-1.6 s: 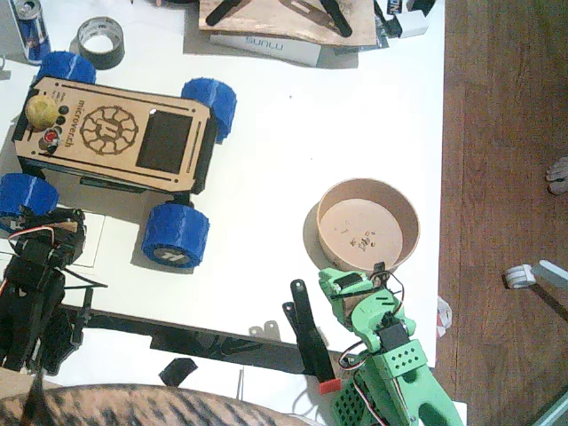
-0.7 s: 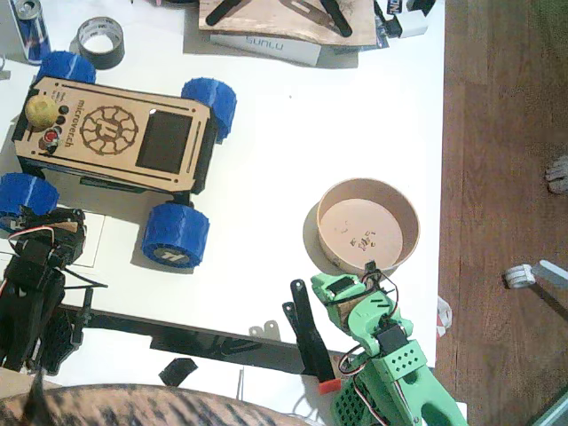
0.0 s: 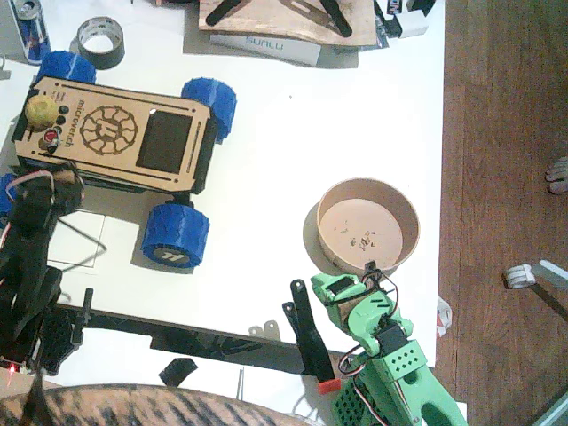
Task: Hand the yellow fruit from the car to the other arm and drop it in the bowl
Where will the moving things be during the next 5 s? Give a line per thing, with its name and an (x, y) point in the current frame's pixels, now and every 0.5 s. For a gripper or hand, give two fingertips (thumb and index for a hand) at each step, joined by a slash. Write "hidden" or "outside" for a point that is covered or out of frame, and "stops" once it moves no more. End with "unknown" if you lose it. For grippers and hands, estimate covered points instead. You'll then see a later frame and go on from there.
left gripper: (64, 189)/(71, 193) (52, 174)/(59, 178) (40, 159)/(46, 163) (30, 142)/(36, 149) (32, 120)/(34, 135) (33, 109)/(35, 130) (35, 102)/(36, 128) (37, 94)/(38, 126) (42, 93)/(42, 125) (48, 94)/(46, 124) (49, 94)/(47, 124)

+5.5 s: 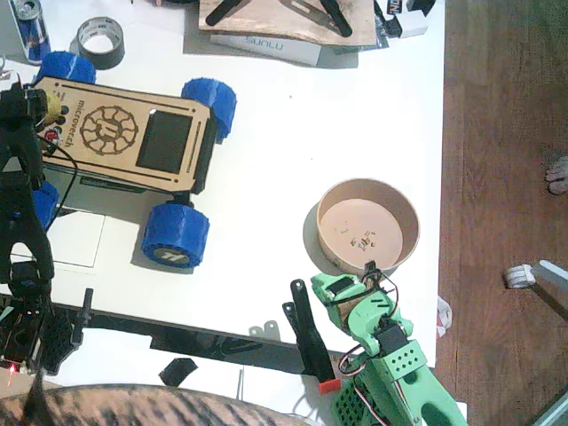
left gripper: (38, 92)/(39, 121) (39, 92)/(40, 121) (44, 91)/(44, 121) (44, 91)/(43, 121) (41, 88)/(44, 120) (27, 76)/(44, 120) (28, 77)/(46, 120) (28, 77)/(46, 120) (34, 78)/(49, 121) (42, 86)/(48, 120) (51, 88)/(50, 116)

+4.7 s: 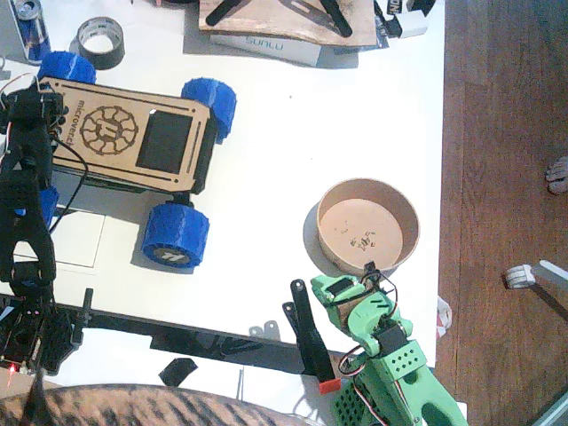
yellow fruit: hidden hidden (82, 106) (188, 167) (208, 236) (227, 305) (221, 316) (217, 314) stops
left gripper: (48, 91)/(48, 120) (53, 86)/(52, 114) (83, 92)/(78, 120) (190, 151)/(176, 178) (206, 219)/(197, 249) (222, 286)/(218, 320) (216, 298)/(214, 333) (211, 296)/(209, 331) stops
right gripper: (311, 280)/(314, 288) (311, 281)/(314, 289) (311, 280)/(314, 288) (305, 279)/(310, 288) (287, 296)/(292, 303) (269, 313)/(274, 318) (250, 330)/(265, 319) (228, 332)/(246, 317) (211, 326)/(229, 315) (206, 319)/(223, 315) (202, 312)/(218, 315)

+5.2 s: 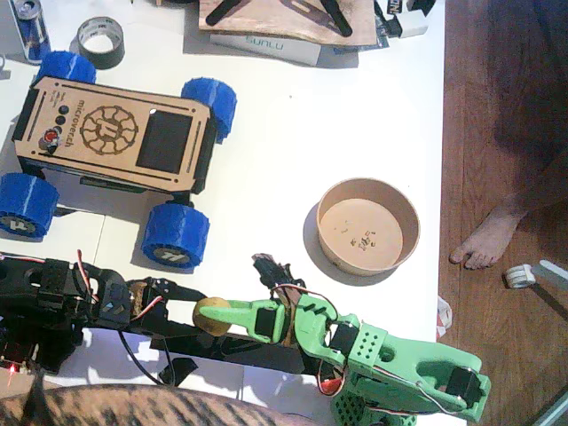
yellow fruit: (212, 316) (212, 315) (213, 314) (225, 296) (268, 224) (314, 183) (351, 170) (353, 191) (356, 211) (356, 220) (355, 221)
left gripper: (208, 297)/(207, 333) (208, 297)/(207, 333) (204, 289)/(207, 333) (193, 258)/(207, 334) (197, 262)/(205, 337) (174, 249)/(175, 298) (134, 230)/(130, 243) (103, 233)/(103, 242) (71, 236)/(76, 241) (59, 237)/(66, 241) (59, 237)/(66, 241)
right gripper: (200, 310)/(216, 315) (199, 312)/(214, 316) (200, 311)/(215, 315) (214, 290)/(227, 298) (263, 212)/(269, 230) (315, 169)/(313, 192) (360, 155)/(350, 180) (370, 163)/(359, 191) (379, 170)/(367, 203) (373, 190)/(363, 219) (356, 218)/(350, 239)
human hand: outside outside outside outside outside outside outside outside (547, 104)/(530, 110) (549, 102)/(532, 106) (554, 99)/(536, 98)

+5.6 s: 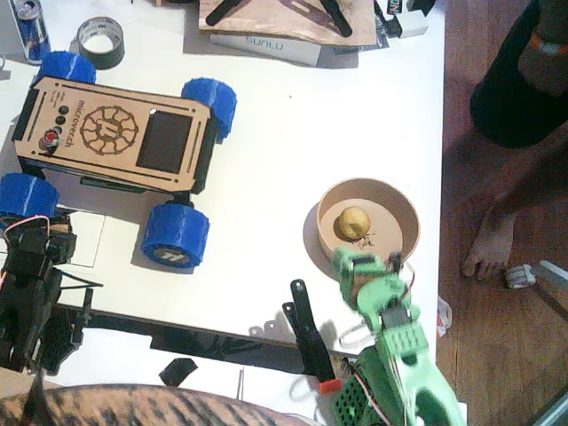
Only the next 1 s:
right gripper: (335, 251)/(335, 263) (327, 263)/(328, 274) (322, 271)/(324, 281)

